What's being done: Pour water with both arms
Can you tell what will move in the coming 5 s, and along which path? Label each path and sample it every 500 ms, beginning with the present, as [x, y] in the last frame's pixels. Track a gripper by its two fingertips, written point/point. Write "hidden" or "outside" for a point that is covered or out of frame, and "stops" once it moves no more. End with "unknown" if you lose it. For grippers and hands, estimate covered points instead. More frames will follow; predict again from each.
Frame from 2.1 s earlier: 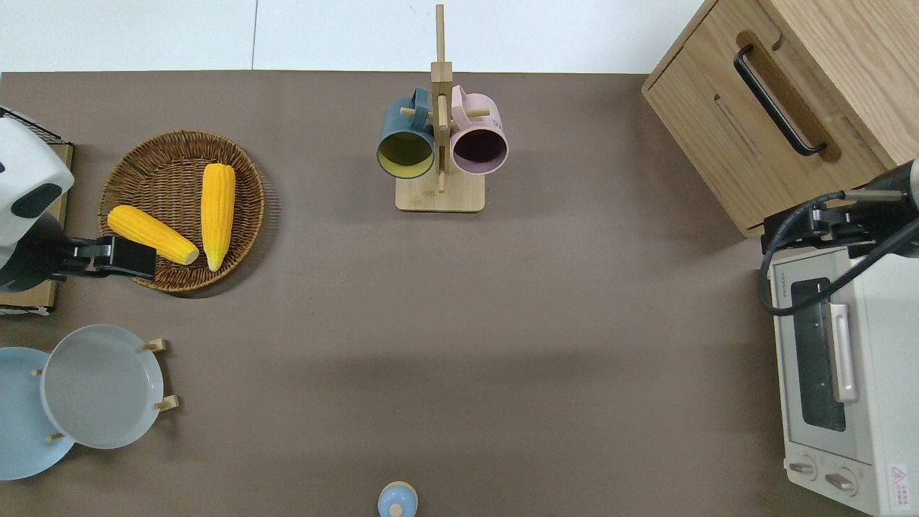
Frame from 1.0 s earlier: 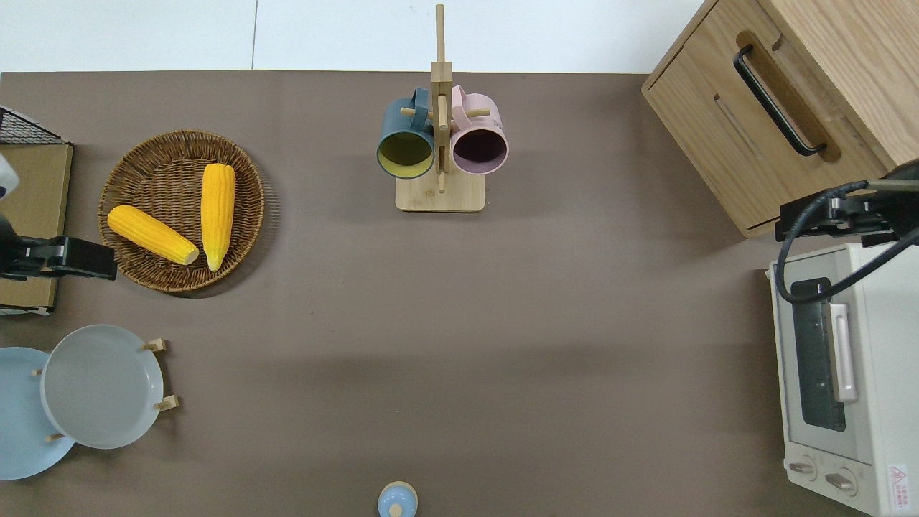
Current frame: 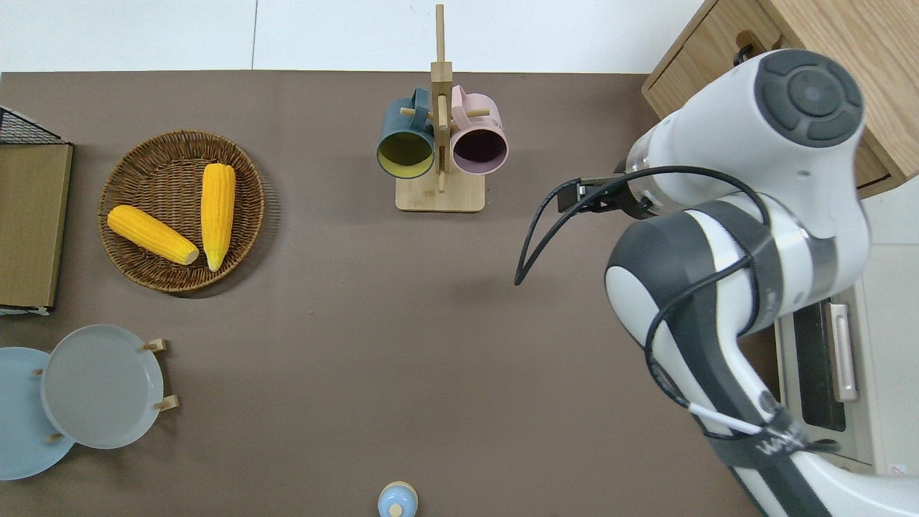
pink mug: [478, 134] [478, 134] [478, 134] [479, 133] [481, 132] [481, 130] [487, 127] [498, 124] [541, 126] [579, 139] [586, 194]
right gripper: [640, 181]/[669, 169] [566, 173]/[595, 161] [536, 167]/[565, 157] [515, 160]/[542, 151] [498, 152]/[522, 145] [497, 146]/[513, 142] [505, 143]/[518, 138] [517, 139]/[530, 135] [562, 141]/[575, 137] [601, 153]/[614, 149] [607, 203]/[620, 200]

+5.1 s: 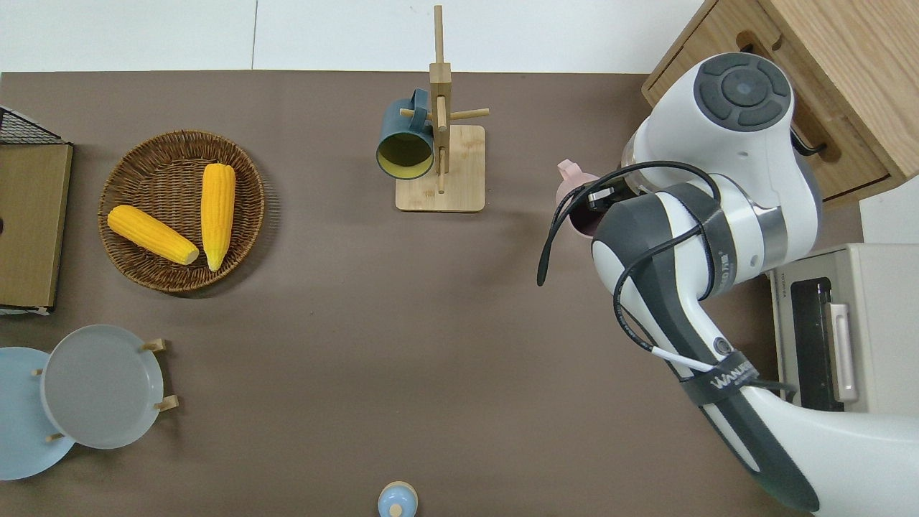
pink mug: [587, 201] [432, 295] [377, 314] [342, 320] [339, 311] stops
white and silver bottle: hidden [59, 276] [112, 301] [155, 316] [164, 317] [189, 324] [231, 334] [271, 344] [289, 355] [309, 364] [310, 369]
left gripper: outside [42, 276]/[83, 285] [96, 295]/[135, 313] [141, 306]/[175, 332] [149, 307]/[184, 333] [174, 313]/[209, 338] [215, 323]/[252, 346] [254, 332]/[293, 354] [270, 342]/[310, 362] [289, 349]/[328, 369] [290, 352]/[329, 372]
right gripper: [607, 210]/[620, 207] [447, 301]/[460, 301] [392, 320]/[405, 320] [356, 325]/[369, 325] [350, 316]/[371, 316] [421, 294]/[449, 293] [580, 255]/[609, 253] [735, 218]/[764, 215] [824, 218]/[853, 215] [878, 222]/[907, 219] outside

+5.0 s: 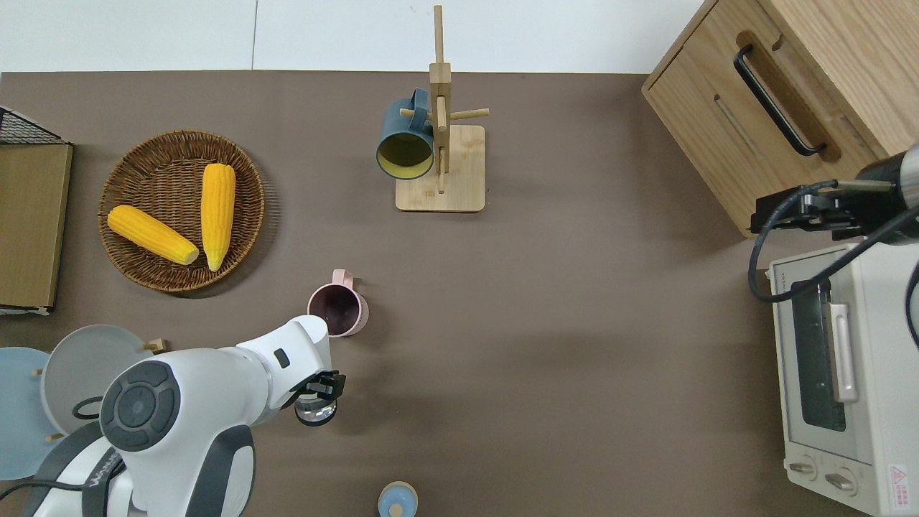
white and silver bottle: [310, 369] [309, 369] [309, 363] [309, 363] [309, 363] [309, 363] [309, 357] [309, 350] [307, 350] [299, 355] [272, 342]
left gripper: [290, 352]/[329, 372] [290, 346]/[329, 363] [290, 340]/[329, 358] [290, 340]/[329, 358] [290, 340]/[329, 358] [290, 340]/[329, 358] [290, 336]/[329, 353] [290, 331]/[330, 348] [289, 333]/[329, 350] [279, 342]/[319, 359] [253, 332]/[293, 349]

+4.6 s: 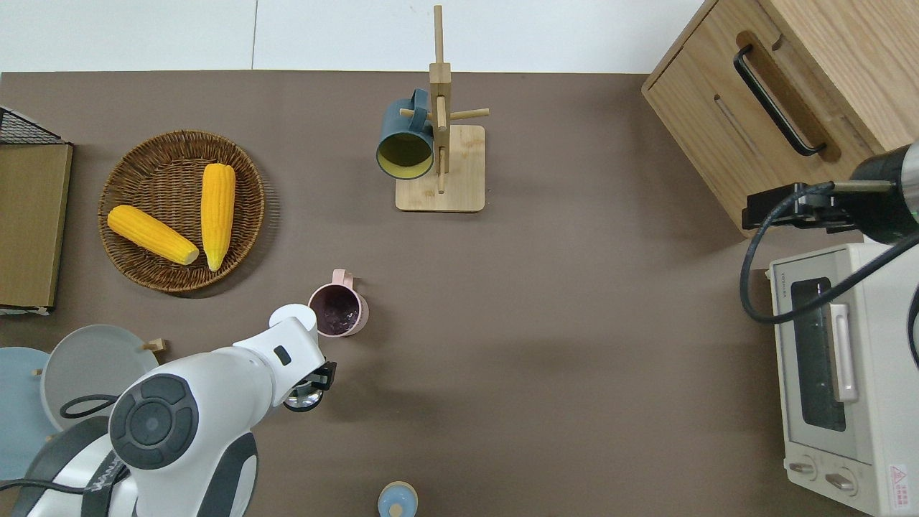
white and silver bottle: [297, 356] [266, 339] hidden hidden hidden hidden hidden hidden hidden hidden hidden
left gripper: [277, 343]/[317, 360] [247, 329]/[287, 346] outside outside outside outside outside outside outside outside outside

